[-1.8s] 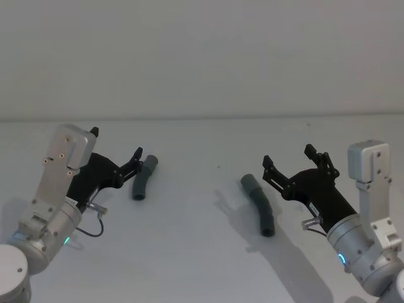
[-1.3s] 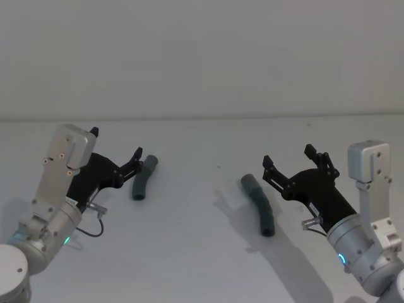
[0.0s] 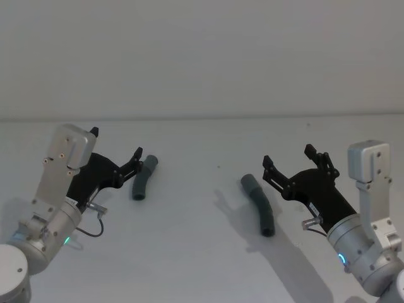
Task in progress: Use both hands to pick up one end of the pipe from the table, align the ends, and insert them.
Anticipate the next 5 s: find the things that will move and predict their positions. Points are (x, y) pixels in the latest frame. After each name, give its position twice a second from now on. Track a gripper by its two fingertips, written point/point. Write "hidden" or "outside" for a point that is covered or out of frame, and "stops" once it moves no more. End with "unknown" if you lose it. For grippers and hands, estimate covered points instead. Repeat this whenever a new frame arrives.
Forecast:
robot's left gripper: (98, 129)/(139, 150) (98, 129)/(139, 150) (97, 129)/(138, 149) (87, 128)/(128, 145) (90, 126)/(130, 141) (109, 127)/(147, 143) (117, 135)/(152, 150) (120, 138)/(153, 155) (126, 146)/(158, 163) (130, 151)/(161, 169) (132, 154)/(162, 171)

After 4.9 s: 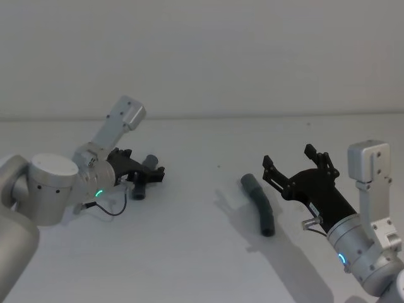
robot's left gripper: (131, 152)/(161, 170) (134, 158)/(164, 175) (134, 159)/(164, 177) stops
robot's right gripper: (266, 158)/(307, 146) (266, 158)/(307, 146) (266, 158)/(307, 146) (266, 158)/(307, 146) (266, 158)/(307, 146) (265, 161)/(305, 148) (264, 164)/(303, 153) (261, 177)/(300, 166) (253, 185)/(291, 175) (246, 193)/(283, 183) (239, 198)/(276, 187)

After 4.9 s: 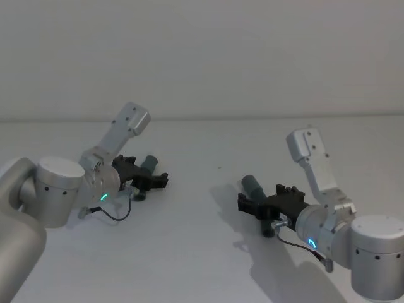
robot's left gripper: (135, 161)/(165, 179) (135, 161)/(165, 179) (135, 161)/(165, 179) (135, 161)/(165, 179) (135, 161)/(165, 179) (135, 161)/(165, 179) (135, 161)/(165, 179) (139, 163)/(163, 177) (140, 164)/(161, 176) (141, 165)/(159, 175) (142, 165)/(157, 174)
robot's right gripper: (240, 197)/(277, 187) (238, 200)/(273, 189) (240, 200)/(275, 189) (239, 200)/(274, 189) (241, 199)/(271, 190) (250, 196)/(263, 192) stops

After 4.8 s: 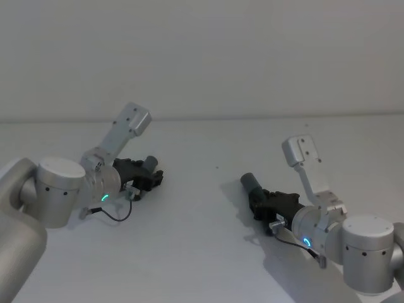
dark hose with white connector: (143, 177) (143, 177) (143, 177) (145, 176) (151, 167) (157, 159) (162, 156) (166, 157) (170, 158) (169, 160) (169, 162)
dark curved hose: (261, 203) (261, 203) (261, 203) (261, 202) (263, 198) (266, 194) (269, 189) (273, 184) (277, 179) (273, 173) (269, 168)
robot's left gripper: (142, 165)/(158, 174) (143, 166)/(156, 174) (144, 167)/(155, 173) (144, 167)/(155, 173) (146, 161)/(156, 167) (161, 146)/(170, 154) (176, 139)/(183, 149) (184, 141)/(188, 154) (185, 148)/(187, 162) (183, 150)/(184, 164) (184, 152)/(185, 166)
robot's right gripper: (252, 196)/(261, 193) (252, 196)/(261, 193) (252, 196)/(261, 193) (252, 196)/(261, 193) (252, 195)/(261, 192) (254, 190)/(264, 187) (260, 180)/(269, 174) (265, 177)/(273, 169) (267, 175)/(273, 165) (269, 173)/(272, 163) (261, 169)/(262, 158)

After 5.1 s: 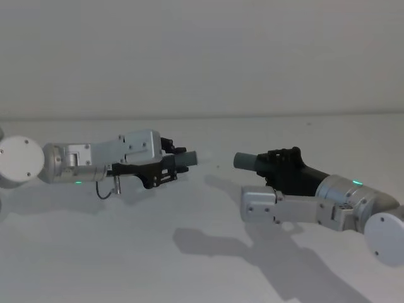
dark hose with white connector: (169, 162) (172, 165) stops
dark curved hose: (268, 167) (266, 171) (264, 171) (262, 167) (259, 163) (258, 166) (253, 167) (249, 169) (246, 166) (245, 161) (244, 158)
robot's right gripper: (259, 169)/(260, 158) (255, 173)/(255, 162) (256, 176)/(254, 165) (253, 167)/(252, 156) (251, 165)/(251, 154) (250, 168)/(249, 157) (246, 169)/(245, 158) (241, 173)/(241, 161) (238, 170)/(238, 159) (237, 165)/(237, 153) (237, 163)/(236, 152)

